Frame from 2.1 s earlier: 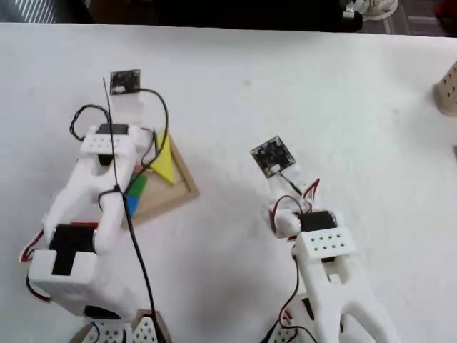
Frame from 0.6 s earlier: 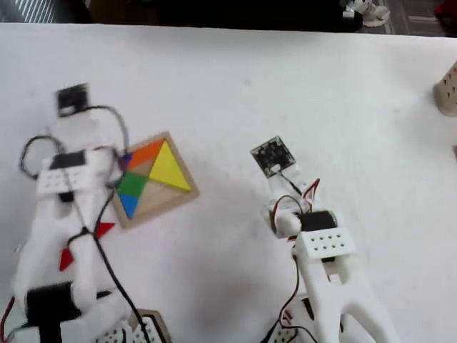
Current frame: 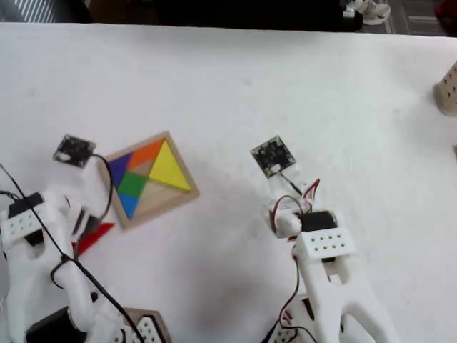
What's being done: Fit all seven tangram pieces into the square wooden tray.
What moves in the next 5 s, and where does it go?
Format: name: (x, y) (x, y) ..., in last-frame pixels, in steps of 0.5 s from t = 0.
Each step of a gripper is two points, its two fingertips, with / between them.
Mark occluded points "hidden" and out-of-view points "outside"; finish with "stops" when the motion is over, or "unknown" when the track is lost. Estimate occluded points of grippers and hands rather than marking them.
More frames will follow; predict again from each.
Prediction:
large red triangle: (81, 239) (81, 239) (82, 240) (84, 245) (88, 251) (93, 256) (94, 257) (94, 257) (92, 255) (85, 241) (99, 213)
left gripper: (72, 222)/(90, 230) (73, 223)/(91, 234) (74, 228)/(91, 243) (75, 238)/(91, 256) (77, 245)/(91, 261) (80, 250)/(91, 265) (82, 250)/(92, 262) (83, 250)/(93, 260) (80, 248)/(90, 259) (75, 236)/(86, 244) (90, 208)/(99, 215)

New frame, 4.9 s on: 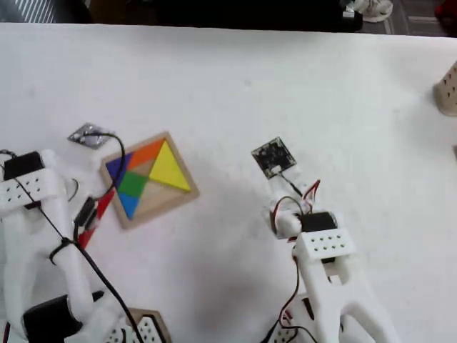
large red triangle: (89, 216) (142, 199) (153, 190) (154, 184) (151, 176) (151, 176) (151, 177) (154, 192) (148, 199) stops
left gripper: (79, 212)/(89, 219) (134, 192)/(141, 202) (141, 184)/(146, 195) (140, 177)/(144, 190) (133, 171)/(139, 197) (129, 136)/(144, 141) (148, 155)/(161, 159) (151, 179)/(161, 184) (148, 189)/(158, 194) (129, 192)/(139, 195) (117, 208)/(127, 210)
right gripper: (267, 212)/(276, 208) (267, 212)/(276, 208) (267, 212)/(276, 208) (267, 212)/(276, 208) (267, 212)/(276, 208) (267, 212)/(276, 208) (267, 212)/(276, 208) (267, 212)/(276, 208) (267, 212)/(276, 208) (271, 209)/(279, 205) (289, 203)/(298, 200)

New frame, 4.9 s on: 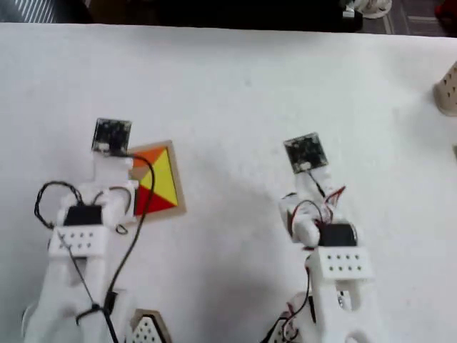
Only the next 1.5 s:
left gripper: (116, 202)/(126, 203) (119, 224)/(129, 226) (121, 236)/(131, 238) (122, 239)/(132, 241)
right gripper: (288, 199)/(298, 197) (290, 216)/(299, 213) (287, 242)/(296, 240) (287, 244)/(296, 241)

